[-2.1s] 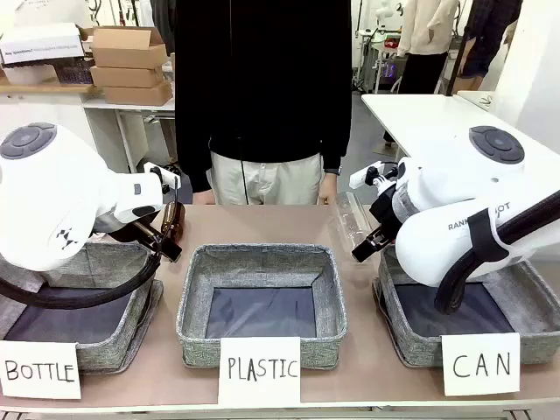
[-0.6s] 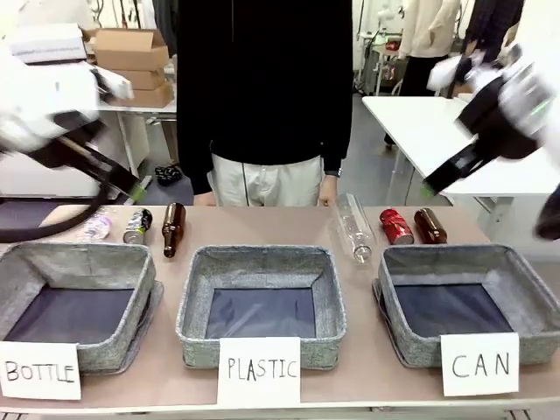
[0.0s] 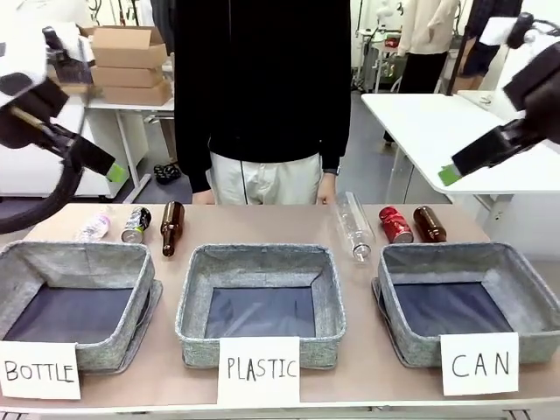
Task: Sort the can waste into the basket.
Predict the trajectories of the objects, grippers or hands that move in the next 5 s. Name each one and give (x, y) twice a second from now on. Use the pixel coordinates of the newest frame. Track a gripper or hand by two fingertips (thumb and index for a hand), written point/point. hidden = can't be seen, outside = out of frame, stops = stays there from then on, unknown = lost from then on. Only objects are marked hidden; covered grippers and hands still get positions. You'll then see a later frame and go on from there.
brown glass bottle: (172, 228) (172, 228) (170, 228) (197, 190) (235, 120) (217, 81) (99, 256) (94, 312) (105, 313) stops
hand on the left: (213, 213)/(206, 222) (231, 186)/(229, 199) (200, 211)/(180, 215) (211, 183)/(192, 186) (244, 116)/(235, 120) (227, 81)/(206, 80) (126, 237)/(87, 246) (125, 268)/(86, 281) (170, 167)/(155, 176) (204, 196)/(195, 206) (203, 210)/(196, 220)
hand on the right: (318, 202)/(325, 207) (318, 201)/(325, 207) (318, 202)/(324, 207) (317, 203)/(323, 208) (315, 203)/(321, 208) (314, 203)/(321, 208) (316, 201)/(322, 205) (317, 199)/(322, 204) (313, 202)/(319, 207) (307, 202)/(314, 206) (305, 202)/(312, 206)
robot's left gripper: (118, 174)/(81, 157) (47, 130)/(51, 155) (74, 99)/(86, 146) (52, 101)/(68, 148) (57, 103)/(72, 149) stops
robot's right gripper: (482, 164)/(442, 175) (509, 167)/(495, 124) (507, 177)/(496, 121) (512, 173)/(500, 117) (514, 174)/(502, 118) (514, 174)/(502, 118) (460, 175)/(423, 159) (454, 185)/(415, 177) (419, 223)/(386, 222) (410, 228)/(377, 228) (412, 235)/(384, 236)

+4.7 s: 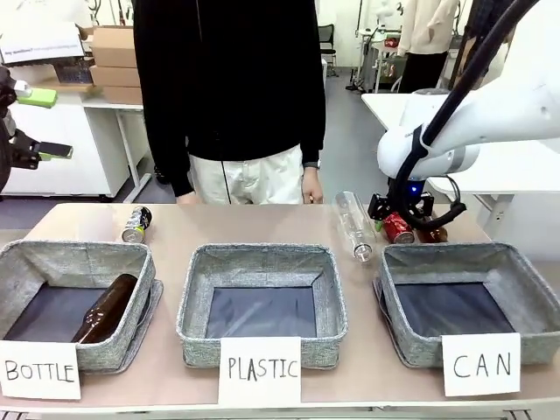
crushed red can: (396, 226) (397, 226) (397, 226) (414, 213) (442, 192) (474, 231) (501, 273) (494, 289) (480, 313) (475, 305) (475, 305)
plastic bottle with pink label: (95, 228) (95, 228) (95, 228) (93, 228) (91, 228) (168, 126) (244, 35) (233, 165) (230, 305) (235, 308) (235, 308)
hand on the left: (200, 210)/(192, 220) (206, 210)/(198, 220) (212, 211)/(205, 221) (179, 218)/(164, 223) (120, 230)/(92, 224) (186, 133)/(159, 118) (261, 46)/(240, 31) (253, 163)/(233, 174) (242, 253)/(220, 273) (225, 205)/(212, 220) (207, 206)/(199, 214)
robot's right gripper: (411, 229)/(378, 230) (403, 239)/(392, 239) (397, 242)/(395, 242) (408, 233)/(390, 233) (449, 195)/(429, 193) (510, 260)/(498, 266) (527, 288)/(516, 297) (524, 274)/(509, 282) (517, 257)/(494, 264) (491, 228)/(477, 211) (509, 162)/(533, 111)

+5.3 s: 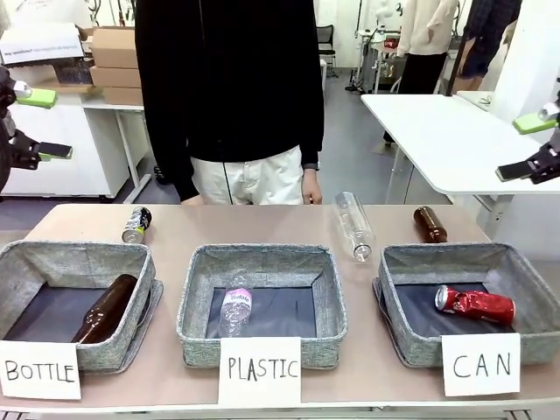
black Pepsi can: (136, 225) (136, 225) (136, 225) (136, 225) (136, 225) (136, 225) (136, 225) (135, 225) (129, 219) (112, 190) (95, 161)
tall clear plastic bottle: (354, 227) (354, 227) (354, 227) (354, 227) (344, 182) (305, 86) (263, 72) (276, 264) (274, 303) stops
hand on the left: (204, 211)/(196, 220) (211, 211)/(203, 220) (217, 210)/(210, 220) (221, 210)/(214, 220) (220, 210)/(213, 220) (220, 210)/(213, 221) (218, 210)/(211, 221) (212, 208)/(205, 218) (208, 206)/(201, 217) (204, 208)/(197, 219) (201, 211)/(193, 221)
hand on the right: (304, 202)/(312, 206) (305, 202)/(312, 206) (306, 201)/(312, 206) (317, 202)/(334, 211) (320, 170)/(348, 179) (295, 90)/(295, 93) (279, 69)/(258, 84) (275, 233)/(302, 266) (277, 263)/(301, 294) (287, 242)/(304, 262) (296, 220)/(307, 231)
robot's left gripper: (56, 102)/(72, 149) (56, 102)/(72, 149) (58, 104)/(72, 149) (138, 156)/(115, 160) (143, 161)/(116, 160) (151, 202)/(127, 195) (149, 228)/(126, 221) (148, 233)/(128, 228) (139, 231)/(135, 231) (142, 232)/(135, 230) (139, 206)/(132, 206)

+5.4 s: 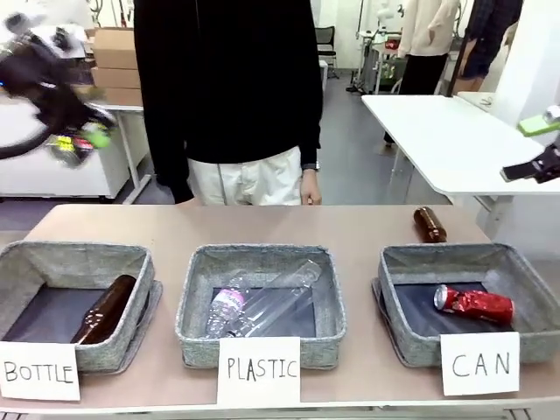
brown glass bottle: (431, 226) (431, 226) (431, 226) hidden hidden hidden (257, 53) (252, 57) (248, 59) (239, 60) (234, 58)
crushed red can: (475, 305) (475, 305) (475, 305) (475, 305) (475, 305) (475, 305) (475, 305) (474, 302) (471, 295) stops
black Pepsi can: (81, 137) (42, 169) (120, 177) (355, 229) (471, 269) (461, 260) (476, 280) (489, 293) (473, 320) (454, 313) (454, 313)
hand on the left: (198, 213)/(190, 223) (196, 214)/(188, 224) outside outside outside outside (247, 88)/(241, 100) (260, 75)/(250, 71) (263, 80)/(247, 72) (255, 81)/(236, 73) (246, 77)/(231, 71)
hand on the right: (304, 203)/(310, 206) (302, 202)/(308, 206) (307, 198)/(312, 203) outside outside outside (264, 62)/(253, 80) (266, 82)/(259, 100) (276, 130)/(270, 147) (315, 186)/(319, 197) (307, 204)/(313, 209)
robot's left gripper: (107, 147)/(102, 149) (44, 192)/(45, 194) (73, 186)/(75, 189) (383, 217)/(372, 218) (504, 271)/(485, 265) (479, 270)/(466, 262) (506, 287)/(496, 279) (518, 291)/(487, 267) (508, 281)/(481, 260) (502, 275)/(467, 251) (432, 236)/(395, 225)
robot's right gripper: (504, 175)/(518, 130) (504, 175)/(519, 130) (514, 168)/(521, 125) outside outside outside outside outside outside outside outside

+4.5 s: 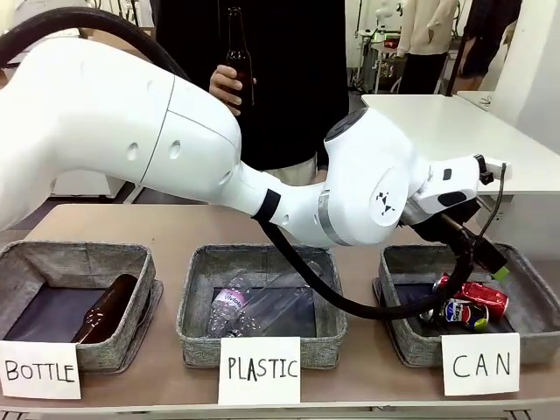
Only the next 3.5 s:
brown glass bottle: (239, 60) (234, 58) (221, 63) (197, 89) (132, 201) (66, 313) stops
hand on the left: (255, 81)/(236, 73) (246, 77)/(231, 71) (238, 82)/(218, 76) (218, 106)/(194, 100) (155, 204)/(121, 203) (91, 303)/(49, 306) (169, 228)/(152, 234) (202, 206)/(194, 214)
hand on the right: (315, 186)/(319, 197) (307, 204)/(313, 209) (307, 203)/(313, 208) (307, 202)/(313, 207) (308, 201)/(314, 205) (309, 200)/(315, 204) (301, 202)/(307, 206) (302, 202)/(308, 206)
robot's left gripper: (502, 275)/(467, 251) (432, 236)/(395, 225) (241, 152)/(207, 176) (81, 101)/(71, 159) (60, 76)/(60, 141) (65, 85)/(62, 148) stops
robot's right gripper: outside outside (519, 171)/(516, 118) (456, 114)/(462, 48) stops

